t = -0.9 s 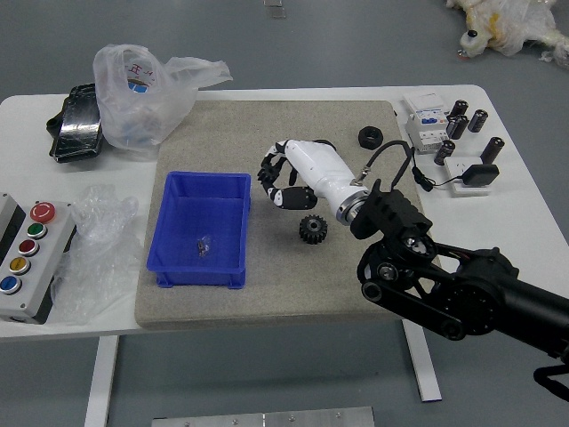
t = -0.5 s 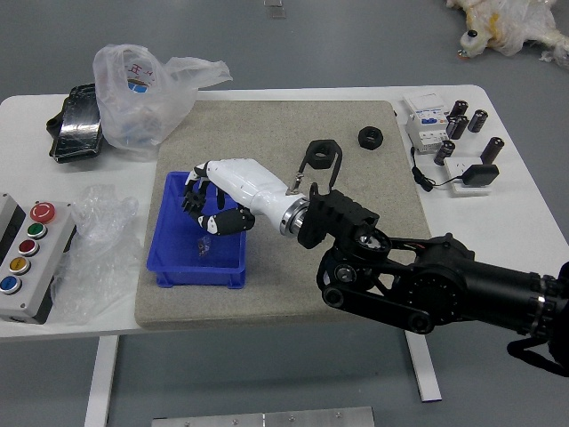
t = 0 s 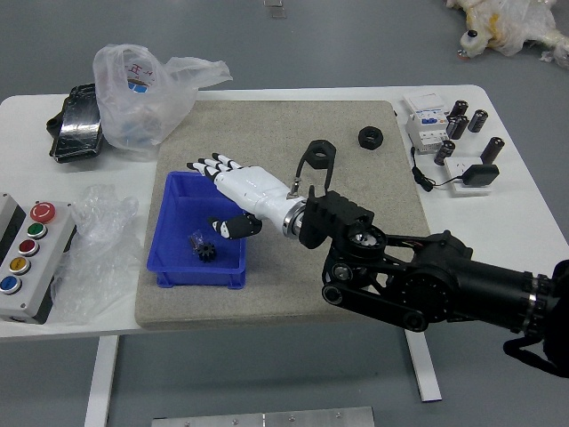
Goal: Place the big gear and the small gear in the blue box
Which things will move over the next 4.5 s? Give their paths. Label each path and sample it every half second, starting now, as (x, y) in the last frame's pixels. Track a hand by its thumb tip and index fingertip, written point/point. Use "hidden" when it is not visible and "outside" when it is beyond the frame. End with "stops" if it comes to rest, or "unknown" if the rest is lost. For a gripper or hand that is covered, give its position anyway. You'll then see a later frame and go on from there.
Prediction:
big black gear: hidden hidden (313, 229) (314, 227) (285, 204) (212, 187) (204, 223) (188, 205) (184, 198) (184, 198)
white five-fingered robot hand: (210, 221)/(188, 165) (272, 231)/(263, 171) (306, 241)/(307, 184) (308, 245)/(307, 203) (286, 223)/(277, 188) (214, 209)/(198, 169) (222, 228)/(196, 183) (252, 187)/(244, 128) (339, 149)/(349, 101) (492, 108)/(469, 98)

